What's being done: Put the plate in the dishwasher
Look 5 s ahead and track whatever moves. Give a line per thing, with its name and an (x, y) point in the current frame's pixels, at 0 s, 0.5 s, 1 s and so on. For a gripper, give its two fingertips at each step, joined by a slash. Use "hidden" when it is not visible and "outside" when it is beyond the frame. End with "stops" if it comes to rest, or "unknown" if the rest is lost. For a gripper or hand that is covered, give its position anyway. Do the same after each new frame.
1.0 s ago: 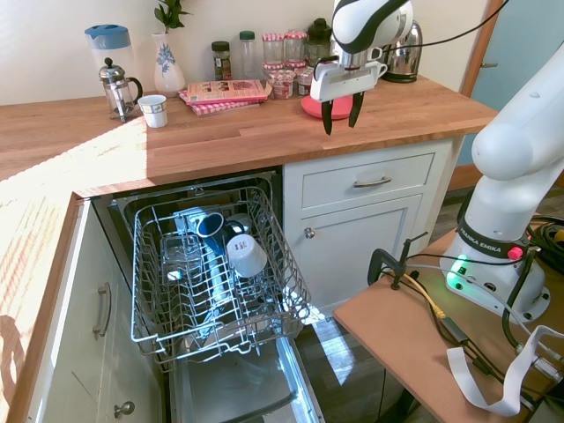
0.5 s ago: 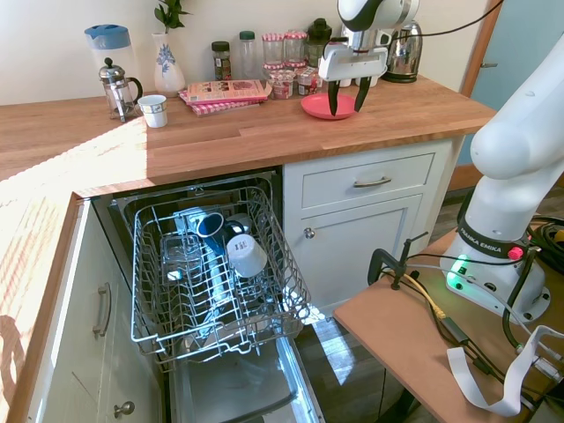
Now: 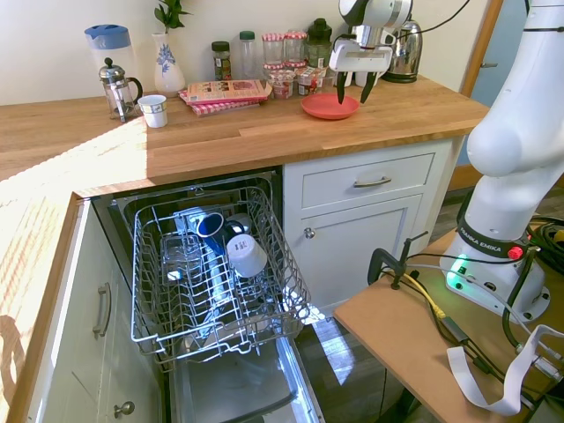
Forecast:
red plate: (330, 106) (330, 106) (330, 106) (329, 106) (325, 106) (319, 106) (313, 104) (286, 68) (235, 164) (222, 284) (206, 317)
robot gripper: (340, 104)/(361, 103) (343, 103)/(364, 106) (335, 103)/(357, 104) (335, 104)/(354, 103) (338, 106)/(350, 103) (338, 106)/(343, 105) (335, 101)/(337, 99) (305, 51)/(307, 49) (246, 126)/(248, 123) (216, 262)/(219, 258) (185, 321)/(187, 317)

